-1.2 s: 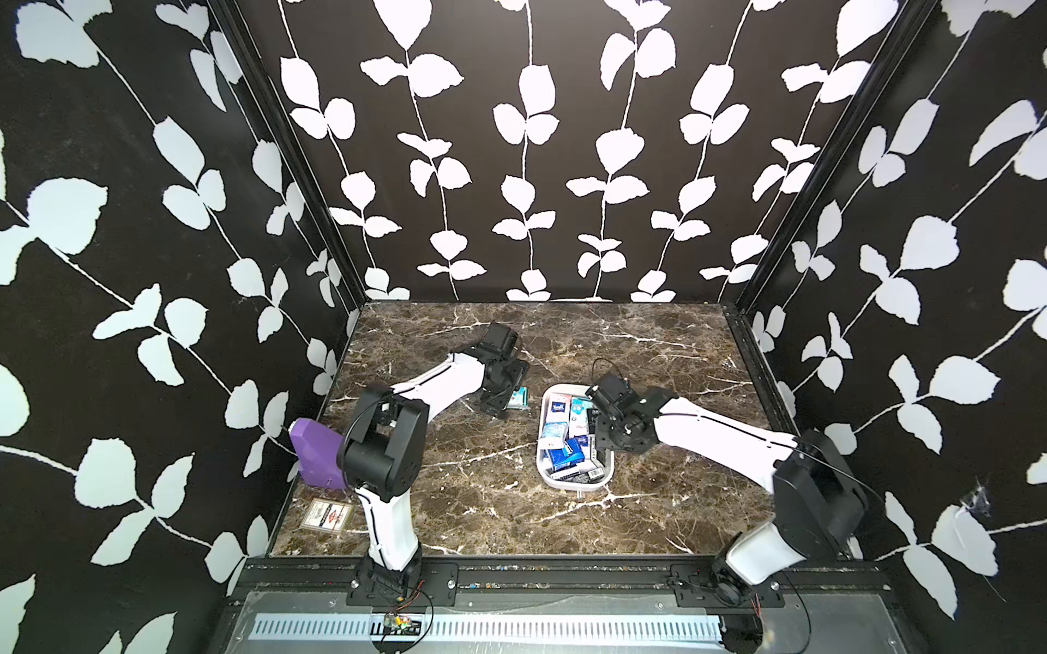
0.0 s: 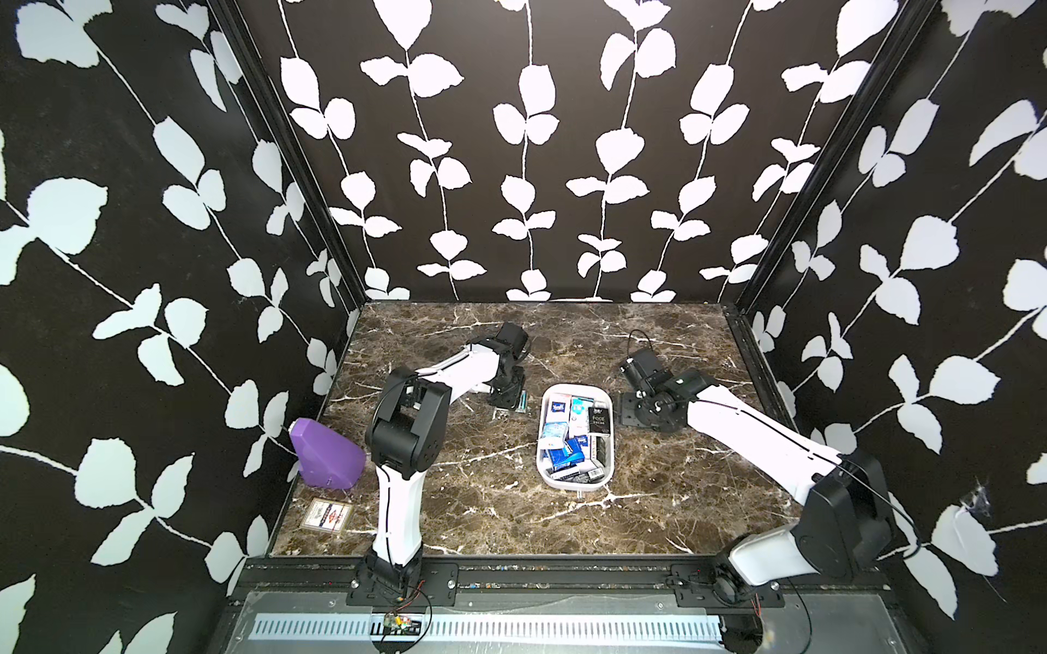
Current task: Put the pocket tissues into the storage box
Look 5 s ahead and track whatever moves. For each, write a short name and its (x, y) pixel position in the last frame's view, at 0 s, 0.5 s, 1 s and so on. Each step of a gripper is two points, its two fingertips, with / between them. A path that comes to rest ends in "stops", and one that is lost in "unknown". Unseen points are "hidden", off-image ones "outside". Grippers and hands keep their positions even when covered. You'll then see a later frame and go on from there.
teal and white pocket tissue pack: (517, 399) (517, 397) (517, 396) (520, 391) (520, 388) (519, 388) (518, 383) (537, 395) (567, 434) (579, 440) (581, 437)
left gripper: (520, 391)/(509, 410) (522, 388)/(508, 406) (523, 386)/(509, 405) (525, 382)/(514, 402) (524, 379)/(515, 399) (522, 378)/(514, 398) (520, 373)/(511, 392) (537, 384)/(528, 402) (569, 420)/(559, 441) (583, 419)/(572, 440) (560, 394)/(546, 412)
right gripper: (623, 414)/(628, 402) (621, 412)/(626, 400) (620, 409)/(625, 397) (619, 407)/(624, 396) (619, 406)/(624, 395) (620, 405)/(625, 394) (617, 404)/(622, 393) (612, 403)/(617, 391) (613, 400)/(618, 388) (626, 390)/(631, 379) (647, 378)/(655, 369)

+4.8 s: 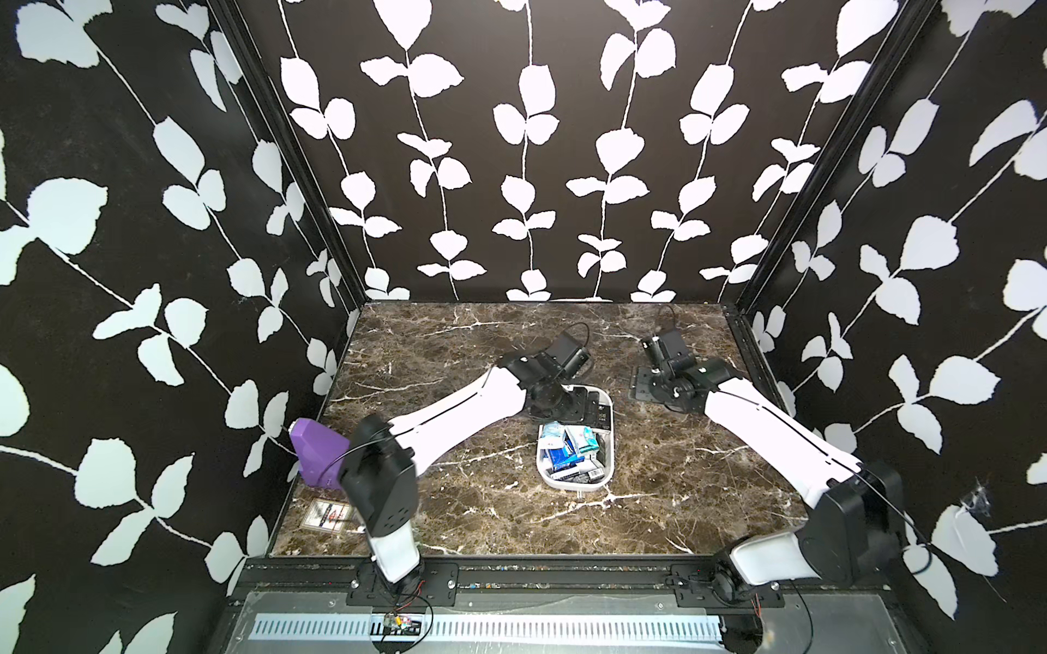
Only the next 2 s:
left gripper: (586, 405)/(574, 425) (518, 384)/(504, 397) (450, 368)/(435, 371) (433, 360)/(420, 360) (432, 363)/(417, 363)
right gripper: (636, 384)/(643, 373) (662, 367)/(671, 361) (685, 348)/(699, 348) (680, 358)/(694, 358) (697, 365)/(713, 365)

